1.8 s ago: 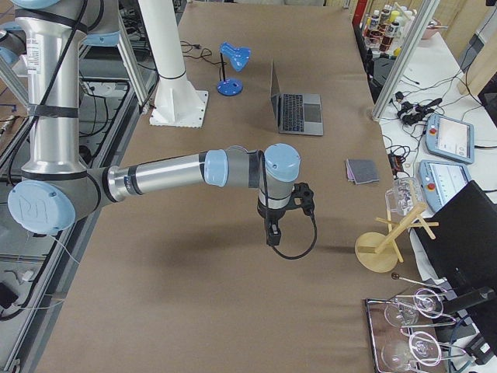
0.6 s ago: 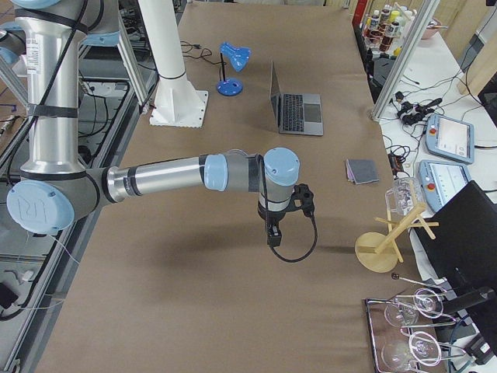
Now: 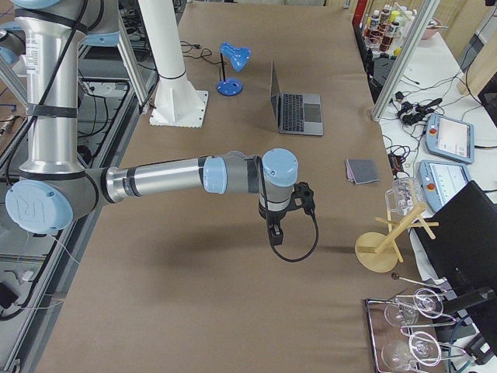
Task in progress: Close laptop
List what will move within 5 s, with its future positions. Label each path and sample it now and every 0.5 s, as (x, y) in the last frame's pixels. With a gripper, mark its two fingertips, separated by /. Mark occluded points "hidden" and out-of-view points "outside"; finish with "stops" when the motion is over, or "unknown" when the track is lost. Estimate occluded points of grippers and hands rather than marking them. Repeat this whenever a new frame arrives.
left gripper: (276, 245)/(277, 241) (276, 235)/(278, 232) (277, 224)/(278, 221) (262, 177)/(264, 175) (248, 131)/(250, 129) (240, 114)/(243, 113) (240, 107)/(242, 105) (247, 103)/(249, 101) (254, 100)/(256, 98) (260, 99)/(262, 97) (273, 99)/(275, 97)
right gripper: outside outside outside outside (259, 29)/(261, 28) (258, 42)/(260, 41) (258, 53)/(260, 52) (259, 57)/(261, 57) (261, 60)/(263, 59) (263, 61)/(266, 60) (274, 64)/(276, 63)

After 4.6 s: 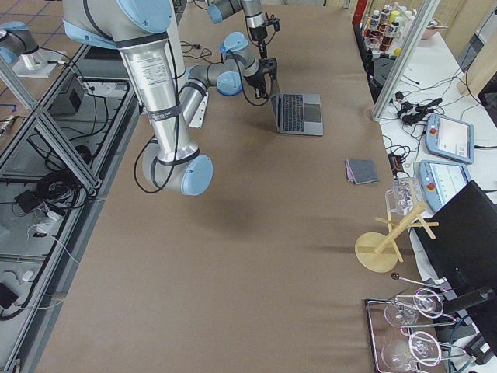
grey laptop: (293, 107) (295, 108) (296, 108) (298, 109) (300, 112) stops
left gripper: (261, 99)/(263, 97) (276, 99)/(278, 97) (291, 99)/(294, 98) (306, 107)/(309, 105) (316, 118)/(319, 116) (318, 122)/(321, 121) (324, 122)/(327, 121) (323, 143)/(326, 142) (314, 177)/(316, 175) (300, 208)/(302, 205) (286, 238)/(288, 234)
right gripper: (264, 61)/(266, 61) (276, 64)/(279, 63) (289, 67)/(291, 66) (301, 76)/(304, 75) (309, 87)/(312, 87) (311, 89)/(314, 88) (317, 75)/(319, 74) (310, 43)/(312, 42) (301, 19)/(303, 19) outside outside

